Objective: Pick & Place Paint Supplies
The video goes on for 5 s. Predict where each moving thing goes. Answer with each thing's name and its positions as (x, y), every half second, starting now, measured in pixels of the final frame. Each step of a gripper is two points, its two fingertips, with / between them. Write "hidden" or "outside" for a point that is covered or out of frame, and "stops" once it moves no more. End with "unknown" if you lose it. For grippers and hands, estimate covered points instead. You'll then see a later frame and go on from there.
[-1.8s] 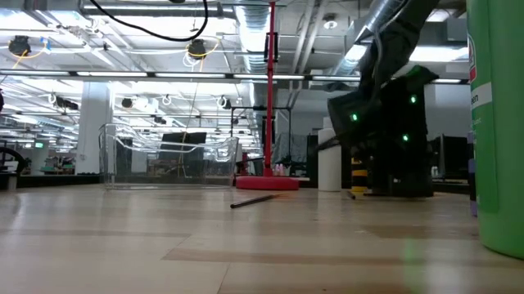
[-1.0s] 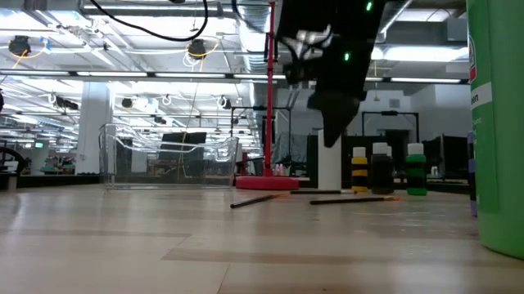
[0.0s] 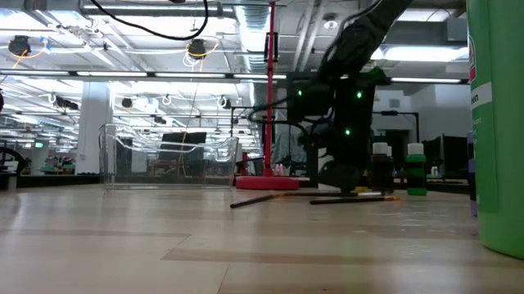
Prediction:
large black brush with silver ferrule: (337, 194) (332, 207) (319, 221) (297, 236) (264, 253) (217, 268) (162, 278) (151, 280) hidden (127, 274) (111, 90)
robot's left gripper: outside outside outside outside outside (349, 97)/outside (301, 239)/(155, 261) (315, 254)/outside outside outside (250, 51)/(250, 51)
robot's right gripper: (343, 198)/(343, 198) (322, 154)/(322, 154) (415, 115)/(415, 115) outside outside outside outside outside outside outside outside

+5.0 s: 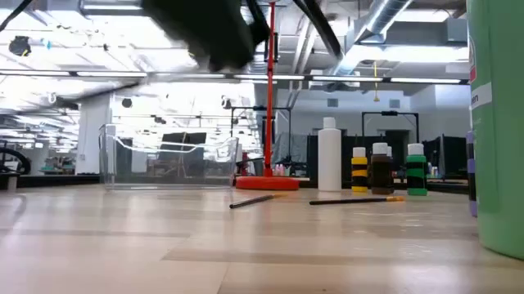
robot's left gripper: (250, 51)/(250, 51) outside outside outside outside outside outside outside outside (340, 44)/(356, 23) (368, 107)/(387, 97)

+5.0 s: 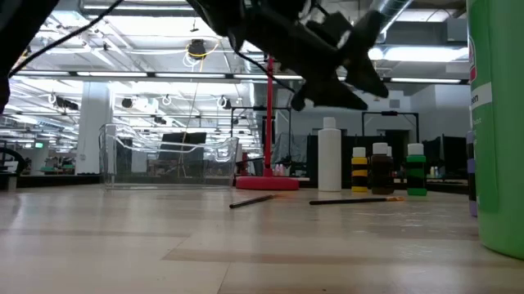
thin black brush with orange bristles: (356, 200) (356, 200) (356, 200) (352, 200) (346, 199) (339, 172) (332, 106) hidden hidden hidden hidden
robot's left gripper: (368, 107)/(387, 97) (389, 155)/(409, 150) (388, 177)/(407, 176) (387, 185)/(405, 185) (389, 198)/(401, 200) (395, 202)/(395, 202) (382, 98)/(382, 98) outside outside outside outside

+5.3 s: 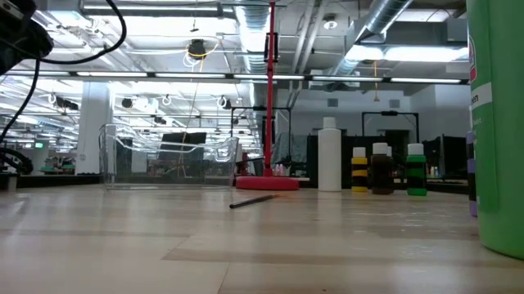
robot's left gripper: outside outside outside outside outside outside (296, 100)/(310, 89) (283, 158)/(300, 154) (270, 170)/(286, 169) (268, 191)/(285, 191) (275, 196)/(277, 196)

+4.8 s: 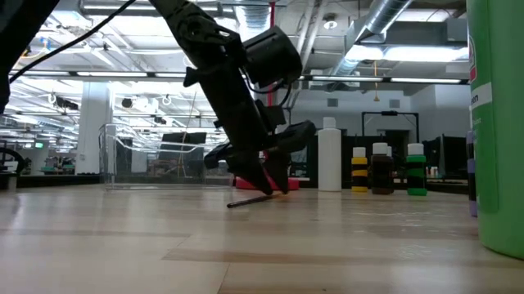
thin black brush with orange bristles: (255, 200) (251, 200) (257, 117) hidden hidden hidden hidden hidden hidden hidden hidden
robot's left gripper: (270, 198)/(283, 197) (283, 187)/(283, 187) (298, 103)/(298, 103) outside outside outside outside outside outside outside outside

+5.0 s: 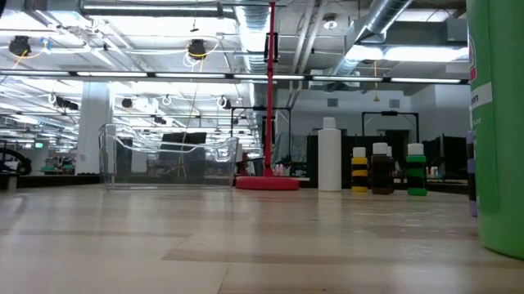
robot's right gripper: outside (373, 38)/(380, 41) (340, 62)/(346, 68) (322, 105)/(329, 107) (323, 81)/(324, 82) (321, 103)/(321, 103) (312, 120)/(312, 120) (312, 107)/(312, 107) (341, 80)/(346, 82) (329, 111)/(341, 113) (324, 113)/(336, 116)

